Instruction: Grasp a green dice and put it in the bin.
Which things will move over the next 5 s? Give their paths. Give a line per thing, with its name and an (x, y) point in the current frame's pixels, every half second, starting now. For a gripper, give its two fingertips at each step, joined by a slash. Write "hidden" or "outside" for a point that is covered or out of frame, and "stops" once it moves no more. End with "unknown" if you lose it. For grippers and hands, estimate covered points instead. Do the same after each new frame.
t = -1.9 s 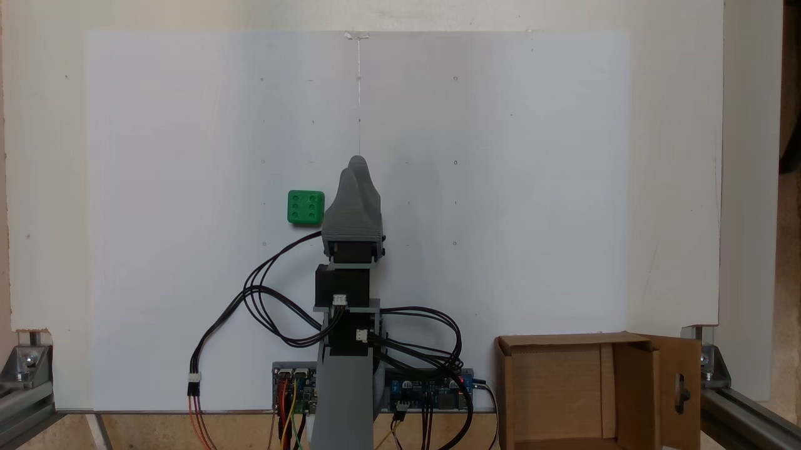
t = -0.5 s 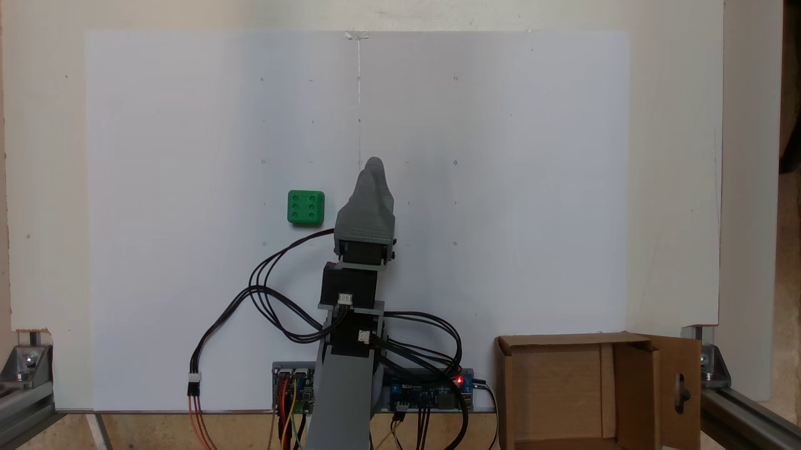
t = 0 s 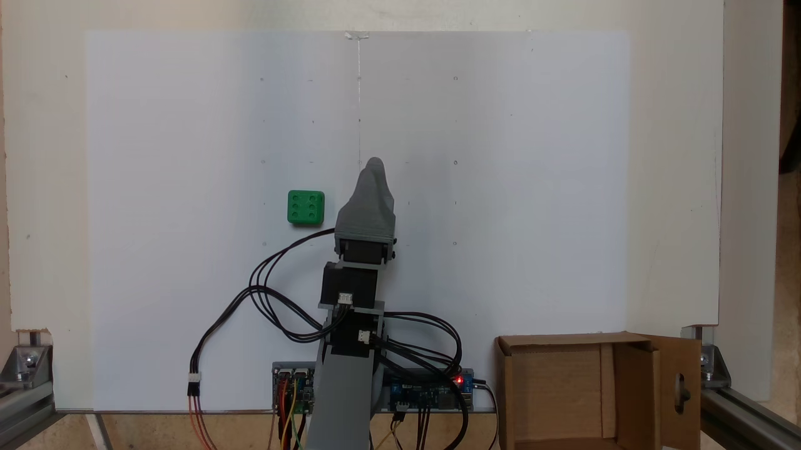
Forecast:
gray robot gripper: (368, 170)/(376, 157) (376, 149)/(376, 154) (355, 161)/(355, 180) (334, 173)/(335, 206) (314, 173)/(316, 227) (307, 171)/(306, 242) (308, 175)/(303, 249) (312, 176)/(303, 247) (308, 174)/(303, 243) stops

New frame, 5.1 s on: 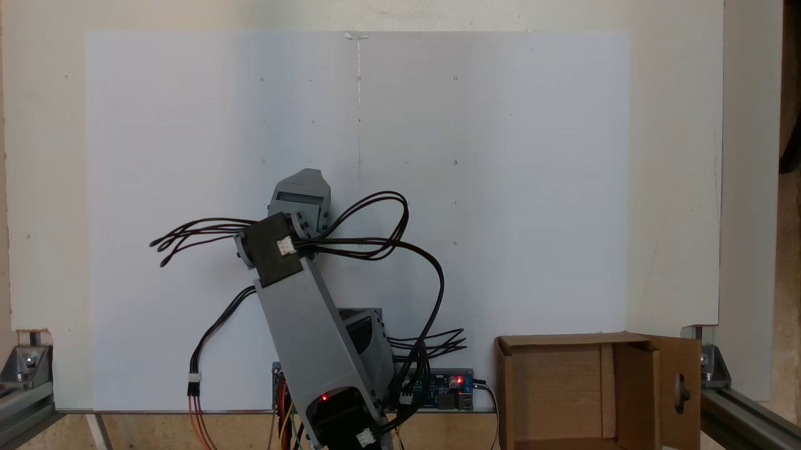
gray robot gripper: (312, 169)/(304, 240) (314, 171)/(305, 239) (314, 172)/(305, 236) (314, 172)/(305, 232) (313, 175)/(305, 229) (310, 190)/(304, 230) (307, 198)/(302, 234) (361, 207)/(349, 239) (428, 215)/(409, 243) (496, 224)/(468, 248) (547, 323)/(517, 332)

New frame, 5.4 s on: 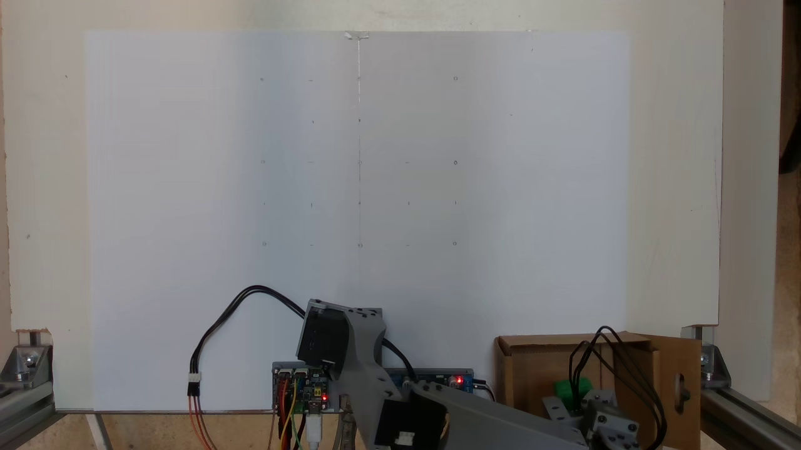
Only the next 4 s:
green dice: (573, 395) (572, 386) (584, 377) stops
gray robot gripper: (588, 402)/(557, 399) (618, 349)/(572, 356) (654, 259)/(613, 279) (529, 112)/(519, 135) (377, 106)/(376, 119) (349, 112)/(355, 119) (347, 135)/(354, 138) (344, 151)/(355, 147) (342, 167)/(357, 156)

